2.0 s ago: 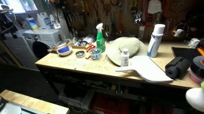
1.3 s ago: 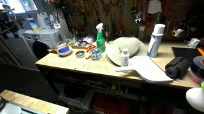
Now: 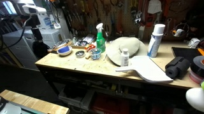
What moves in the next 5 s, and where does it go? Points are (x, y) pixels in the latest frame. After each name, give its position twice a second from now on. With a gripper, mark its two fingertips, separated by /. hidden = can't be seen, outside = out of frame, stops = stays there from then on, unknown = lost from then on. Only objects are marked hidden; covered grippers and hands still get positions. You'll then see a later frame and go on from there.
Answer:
gripper: (43, 45)/(40, 43) (54, 63)/(52, 55) (62, 57)/(58, 52) (82, 45)/(76, 44) (89, 42)/(82, 42) (92, 43)/(83, 44) (97, 49)/(86, 49) (100, 52)/(89, 51) (104, 59)/(96, 59) (103, 60)/(99, 60) (105, 58)/(101, 58)

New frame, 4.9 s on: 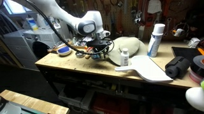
thin silver metal tool: (105, 57) (105, 57) (105, 57) (105, 57) (105, 57) (105, 57) (105, 57) (106, 57) (102, 54) (97, 49) (93, 42)
gripper: (105, 58)/(101, 58) (106, 58)/(102, 58) (108, 58)/(104, 58) (108, 61)/(104, 60) (108, 60)/(104, 59) (107, 60)/(103, 59) (105, 60)/(104, 59) (106, 59)/(105, 59) (104, 58)/(103, 58) (97, 51)/(96, 52) (93, 43)/(91, 43)

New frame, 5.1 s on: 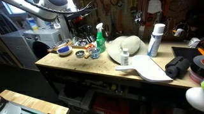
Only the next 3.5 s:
thin silver metal tool: (92, 41) (94, 39) (94, 41) (94, 40) (95, 42) (96, 44) (97, 47) (98, 49)
gripper: (92, 42)/(91, 43) (95, 37)/(94, 38) (95, 37)/(94, 38) (95, 37)/(94, 38) (95, 38)/(95, 39) (97, 40)/(97, 40) (98, 41)/(97, 42) (100, 37)/(95, 42)

